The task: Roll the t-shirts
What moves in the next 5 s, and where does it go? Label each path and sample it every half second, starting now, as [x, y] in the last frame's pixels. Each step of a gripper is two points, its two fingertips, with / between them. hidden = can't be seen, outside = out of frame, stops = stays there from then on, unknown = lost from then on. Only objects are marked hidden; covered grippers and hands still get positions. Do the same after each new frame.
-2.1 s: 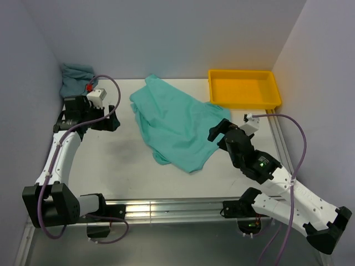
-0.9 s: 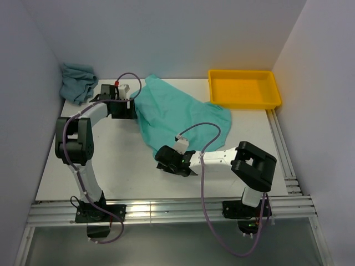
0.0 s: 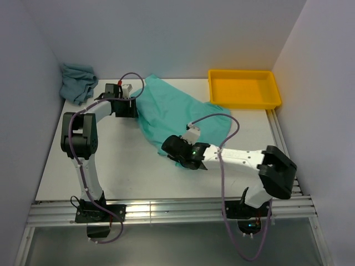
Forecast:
turquoise t-shirt: [179, 123] [184, 125] [186, 127] [186, 127] [186, 127] [184, 126] [172, 119] [159, 115] [156, 111] [161, 101] [152, 116]
robot's left gripper: [129, 116]/[138, 116] [130, 115]/[136, 115] [129, 120]/[135, 121] [126, 128]/[133, 128] [131, 125]/[137, 126] [130, 120]/[130, 120] [99, 94]/[99, 94] [76, 78]/[76, 78] [66, 66]/[66, 66] [51, 68]/[51, 68] [43, 67]/[43, 67]
robot's right gripper: [172, 152]/[172, 152] [196, 147]/[196, 147] [210, 145]/[210, 145] [212, 144]/[212, 144] [212, 144]/[212, 144] [214, 138]/[214, 138] [214, 111]/[214, 111] [218, 75]/[218, 75] [216, 53]/[216, 53] [251, 52]/[251, 52] [243, 37]/[243, 37]

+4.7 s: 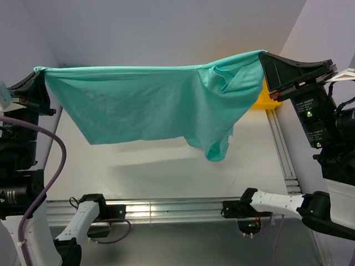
turquoise t-shirt: [155, 102] [150, 129] [146, 149] [149, 137] [153, 126] [156, 117] [157, 118] [157, 119] stops
robot's left gripper: [40, 69]/[40, 69] [66, 66]/[66, 66] [99, 94]/[99, 94] [74, 59]/[74, 59] [87, 92]/[87, 92] [99, 147]/[99, 147] [99, 151]/[99, 151] stops
robot's right gripper: [258, 49]/[258, 49] [196, 37]/[196, 37] [167, 76]/[167, 76] [192, 38]/[192, 38] [198, 89]/[198, 89] [190, 149]/[190, 149] [189, 155]/[198, 158] [194, 168]/[201, 171] [192, 168]/[199, 171] [196, 167]/[196, 167] [203, 164]/[203, 164]

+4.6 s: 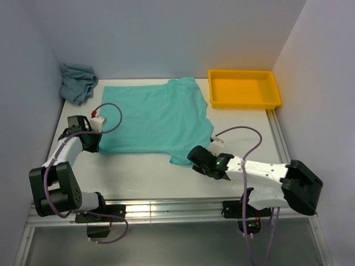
robot's left gripper: [98, 148]/[98, 148] [98, 152]/[98, 152] [98, 150]/[98, 150] [102, 128]/[102, 128] [104, 123]/[104, 123] [98, 120]/[103, 121] [93, 122]/[105, 122] [91, 121]/[103, 121] [99, 135]/[101, 135] [94, 132]/[101, 132] [94, 130]/[100, 130]
robot's right gripper: [197, 165]/[197, 165] [205, 167]/[205, 167] [204, 160]/[204, 160] [201, 136]/[201, 136] [200, 129]/[200, 129] [200, 129]/[200, 129] [201, 127]/[201, 127] [200, 127]/[200, 127] [198, 121]/[198, 121] [194, 123]/[199, 124] [177, 129]/[182, 130]

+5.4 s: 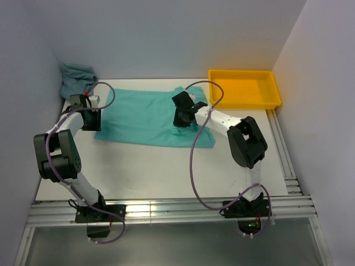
robot's right gripper: [176, 126]/[177, 126] [178, 132]/[180, 132] [176, 132]/[179, 133] [174, 123]/[174, 123] [170, 119]/[173, 119] [175, 115]/[182, 114] [187, 114]/[193, 114] [192, 118]/[197, 118] [196, 119]/[200, 119] [196, 116]/[203, 116] [198, 115]/[205, 116]

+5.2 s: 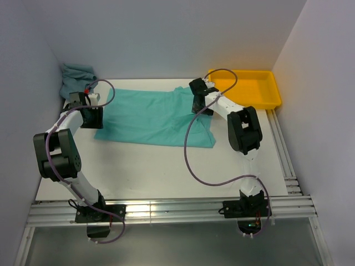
turquoise t-shirt: [156, 117] [156, 117] [156, 117] [156, 117] [156, 117] [156, 117] [156, 117] [156, 118] [158, 120] [160, 125] [162, 128]
robot's left gripper: [93, 127]/[103, 127] [89, 124]/[102, 124] [90, 121]/[102, 121] [93, 123]/[102, 123] [91, 122]/[100, 122] [87, 133]/[98, 133] [91, 137]/[101, 137] [96, 135]/[98, 135] [95, 134]/[95, 134] [94, 146]/[94, 146] [92, 141]/[101, 142]
robot's right gripper: [199, 113]/[209, 115] [206, 121]/[218, 126] [206, 139]/[216, 144] [204, 142]/[214, 148] [205, 142]/[211, 145] [207, 143]/[208, 144] [207, 144]/[208, 144] [207, 144]/[208, 144] [208, 144]/[209, 145] [207, 153]/[207, 153] [209, 160]/[209, 160]

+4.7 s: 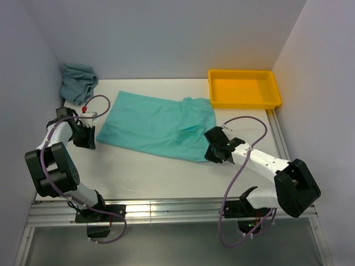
turquoise t-shirt: [161, 127] [162, 128] [162, 128] [160, 129] [156, 134] [156, 141] stops
robot's left gripper: [92, 147]/[95, 148] [93, 142]/[102, 142] [97, 137]/[103, 137] [103, 139]/[103, 139] [95, 151]/[95, 151] [90, 158]/[95, 158] [78, 121]/[88, 122] [93, 107]/[103, 107] [98, 111]/[107, 110] [103, 110]/[111, 109] [109, 111]/[109, 111]
robot's right gripper: [208, 158]/[208, 158] [209, 161]/[209, 161] [210, 159]/[211, 159] [211, 158]/[212, 159] [212, 159]/[213, 160] [211, 168]/[217, 170] [204, 139]/[213, 143] [199, 107]/[207, 109] [197, 104]/[206, 107] [196, 105]/[204, 108] [199, 107]/[199, 107]

